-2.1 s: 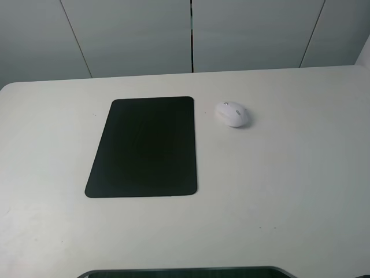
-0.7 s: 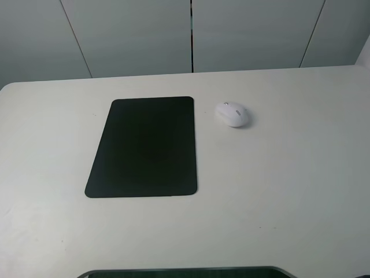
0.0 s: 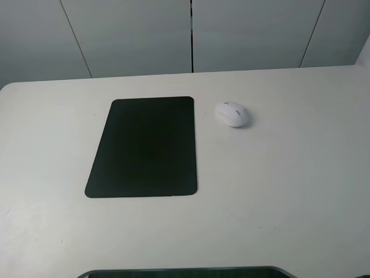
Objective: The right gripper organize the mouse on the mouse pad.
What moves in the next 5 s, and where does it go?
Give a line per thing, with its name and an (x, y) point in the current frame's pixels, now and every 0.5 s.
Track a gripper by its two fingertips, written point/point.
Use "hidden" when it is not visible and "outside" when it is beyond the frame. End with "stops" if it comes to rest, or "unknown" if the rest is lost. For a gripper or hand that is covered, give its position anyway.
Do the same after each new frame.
right gripper: outside outside outside outside outside (230, 89)/(268, 72) (227, 99)/(263, 82) (224, 111)/(256, 94) (221, 119)/(252, 102) (219, 119)/(250, 103) (218, 119)/(248, 105)

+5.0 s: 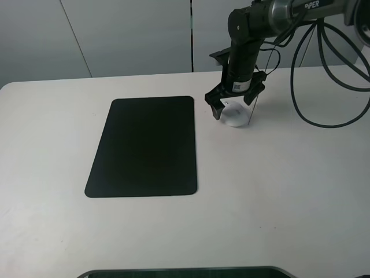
white computer mouse: (232, 115) (232, 115) (233, 115) (235, 111) (237, 108) (232, 105) (211, 106) (182, 115) (161, 122) (148, 129) (152, 131)
right gripper: (217, 119)/(248, 105) (217, 123)/(247, 109) (219, 124)/(246, 111) (221, 120)/(246, 107) (224, 117)/(246, 104) (220, 113)/(241, 102) (199, 114)/(221, 105) (170, 124)/(193, 116) (149, 130)/(173, 123) (136, 136)/(161, 129) (141, 138)/(164, 131)

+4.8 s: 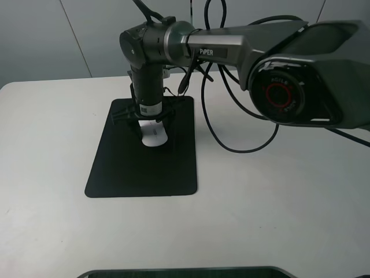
right gripper: (142, 138)/(165, 131) (141, 138)/(164, 130) (137, 140)/(166, 130) (131, 142)/(172, 128) (127, 127)/(169, 111) (143, 93)/(181, 74) (168, 66)/(203, 47) (230, 61)/(266, 44) (298, 50)/(349, 32) outside outside

